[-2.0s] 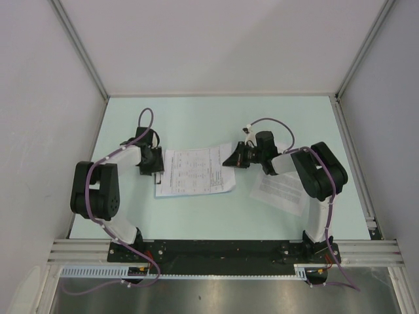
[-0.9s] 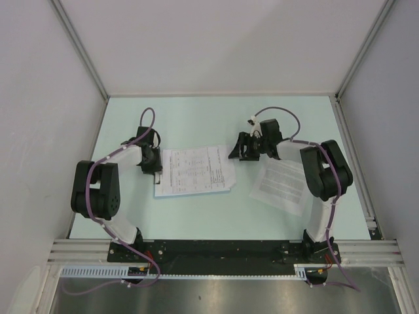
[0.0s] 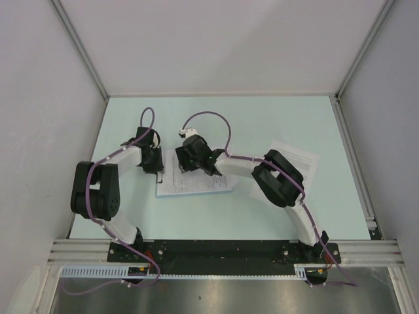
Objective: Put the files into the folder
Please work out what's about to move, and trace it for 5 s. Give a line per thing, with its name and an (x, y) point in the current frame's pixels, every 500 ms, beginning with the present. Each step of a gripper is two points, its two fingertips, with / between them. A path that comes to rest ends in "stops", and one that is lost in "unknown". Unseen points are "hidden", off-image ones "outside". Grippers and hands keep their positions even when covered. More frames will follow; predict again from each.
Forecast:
robot's left gripper: (158, 172)/(163, 172) (159, 172)/(164, 171) (160, 172)/(164, 171) (158, 175)/(167, 173) (158, 175)/(163, 174) (157, 173)/(164, 172) (160, 173)/(162, 173) (162, 171)/(162, 171) (147, 171)/(164, 169) stops

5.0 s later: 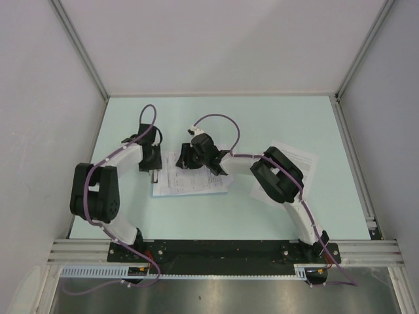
light blue clipboard folder: (191, 172) (190, 172) (190, 172) (189, 172) (189, 172) (192, 172) (195, 170) (197, 169) stops
printed form sheet with tables: (195, 170) (195, 170) (195, 170) (195, 170) (194, 170) (197, 171) (203, 172) stops
robot's left gripper: (149, 170)/(158, 169) (152, 173)/(158, 172) (152, 173)/(159, 172) (155, 172)/(157, 172) (155, 172)/(157, 171) (157, 171)/(159, 171) (161, 171)/(163, 170) (164, 170)/(165, 170) stops
robot's right gripper: (178, 165)/(185, 165) (178, 166)/(184, 165) (178, 166)/(184, 165) (177, 166)/(184, 165) (178, 165)/(184, 165) (174, 168)/(181, 168) (187, 167)/(203, 164) (232, 162)/(250, 159) (230, 169)/(243, 169) (228, 169)/(237, 170) (229, 163)/(248, 165)

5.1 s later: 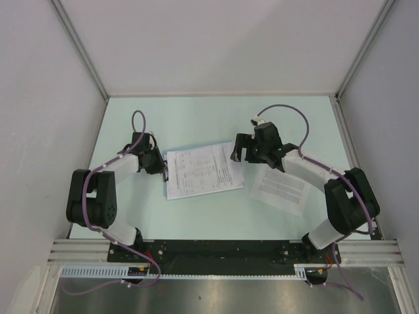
printed sheet with text paragraphs: (285, 177) (285, 177) (285, 177) (285, 177) (285, 177) (285, 177) (285, 177) (285, 177) (285, 177) (281, 174) (279, 168)
robot's left gripper: (165, 170)/(167, 170) (165, 170)/(167, 170) (166, 170)/(168, 169) (168, 170)/(169, 169) (168, 169)/(169, 169) (163, 173)/(175, 169) (155, 169)/(174, 165) (245, 154)/(261, 157) (272, 172)/(287, 173) stops
robot's right gripper: (231, 157)/(250, 158) (184, 165)/(188, 164) (176, 174)/(178, 174) (176, 175)/(177, 175) (175, 175)/(176, 175) (175, 176)/(175, 176) (192, 155)/(205, 154) (313, 164)/(329, 181) (308, 170)/(323, 185) (290, 164)/(306, 176) (282, 151)/(294, 161)

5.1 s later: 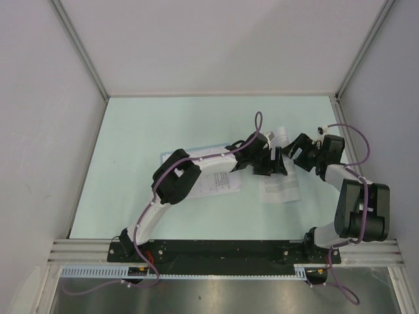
printed sheet with text paragraphs: (278, 167) (274, 165) (274, 165) (269, 159) (226, 153) (210, 189) (219, 171) (219, 174) (212, 172) stops
robot's left gripper: (271, 175)/(286, 174) (263, 169)/(277, 167) (260, 168)/(274, 165) (254, 167)/(270, 167) (162, 123)/(182, 123) (127, 156)/(149, 149) (150, 163)/(170, 159) (156, 163)/(174, 159) (157, 165)/(175, 161) stops
robot's right gripper: (280, 151)/(292, 160) (280, 157)/(291, 168) (280, 158)/(286, 171) (283, 157)/(283, 157) (225, 150)/(225, 150) (220, 180)/(220, 180) (227, 155)/(227, 155) (222, 160)/(222, 160) (213, 155)/(213, 155) (211, 155)/(211, 155) (208, 158)/(213, 151)

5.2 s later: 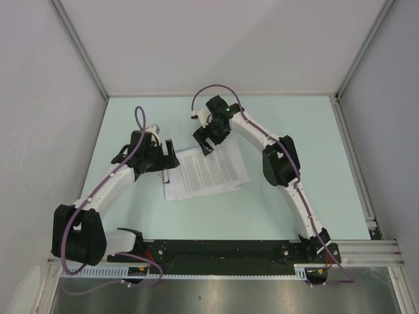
robot's left gripper: (159, 166)/(178, 163) (161, 167)/(178, 164) (159, 172)/(177, 169) (157, 173)/(175, 170) (159, 175)/(174, 172) (158, 174)/(173, 171) (160, 175)/(170, 173) (161, 174)/(169, 173) stops
robot's right gripper: (206, 153)/(218, 142) (251, 137)/(269, 136) (238, 151)/(251, 150) (234, 156)/(244, 156) (236, 161)/(245, 163) (232, 167)/(242, 170) (233, 169)/(243, 172) (237, 170)/(248, 172) (206, 158)/(219, 157) (190, 167)/(201, 167) (185, 170)/(193, 171)

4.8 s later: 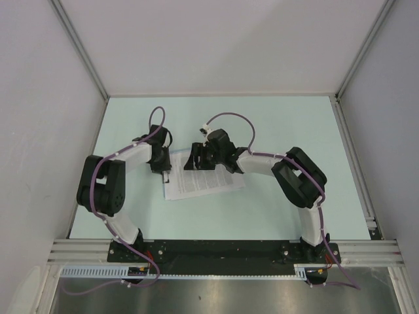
light blue clipboard folder: (199, 171) (201, 170) (202, 169) (203, 169) (206, 169) stops
printed form sheet with tables: (201, 173) (203, 172) (204, 172) (205, 171) (209, 171) stops
printed sheet with text paragraphs: (205, 173) (207, 172) (208, 172) (209, 171) (212, 171) (214, 170) (214, 169) (214, 170) (213, 171) stops
robot's left gripper: (163, 173)/(168, 172) (164, 172)/(168, 171) (167, 171)/(171, 170) (167, 171)/(172, 170) (171, 171)/(175, 169) (174, 171)/(177, 170) (173, 171)/(177, 170) (170, 173)/(183, 170) (170, 176)/(178, 175) (173, 175)/(175, 175) (176, 173)/(176, 173)
robot's right gripper: (185, 168)/(196, 168) (184, 171)/(190, 172) (181, 170)/(193, 171) (227, 154)/(244, 151) (231, 165)/(246, 163) (225, 163)/(239, 163) (225, 161)/(237, 162) stops

